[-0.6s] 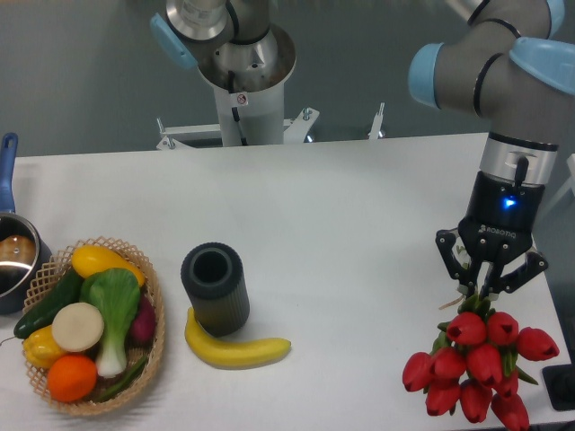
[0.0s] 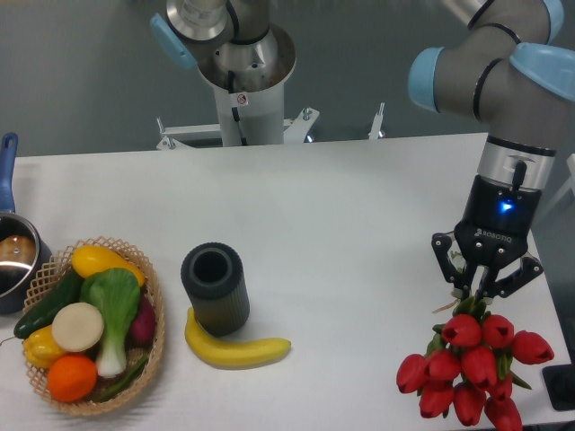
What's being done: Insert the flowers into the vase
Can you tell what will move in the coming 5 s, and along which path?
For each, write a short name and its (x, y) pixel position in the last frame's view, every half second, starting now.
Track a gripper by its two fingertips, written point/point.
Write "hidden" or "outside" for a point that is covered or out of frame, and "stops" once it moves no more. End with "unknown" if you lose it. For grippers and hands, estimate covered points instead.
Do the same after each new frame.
red tulip bouquet: (473, 361) (402, 347) (318, 321) (196, 259) (138, 223) (148, 201) (166, 202) (176, 212) (181, 226) (188, 236) (196, 243)
gripper: (473, 317)/(458, 313) (446, 325)/(431, 319) (349, 326)/(335, 316) (240, 274)/(229, 264) (182, 254)/(173, 243) (179, 242)/(172, 231) (191, 250)/(184, 239) (198, 255)/(189, 242) (198, 261)/(190, 249) (207, 270)/(199, 258) (209, 271)/(200, 259)

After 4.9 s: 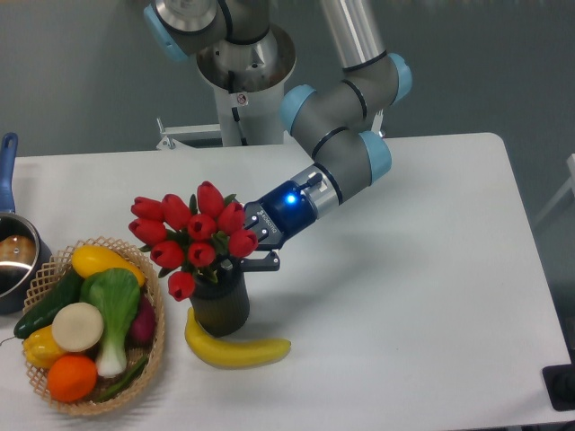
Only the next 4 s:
red tulip bouquet: (194, 242) (204, 244) (214, 246) (219, 250) (215, 256) (212, 262) (215, 259) stops
gripper: (209, 272)/(201, 260) (207, 271)/(199, 259) (211, 274)/(200, 260) (227, 281)/(203, 247) (231, 278)/(201, 237) (238, 281)/(205, 237) (314, 263)/(272, 229) (434, 230)/(380, 211) (459, 156)/(408, 138)

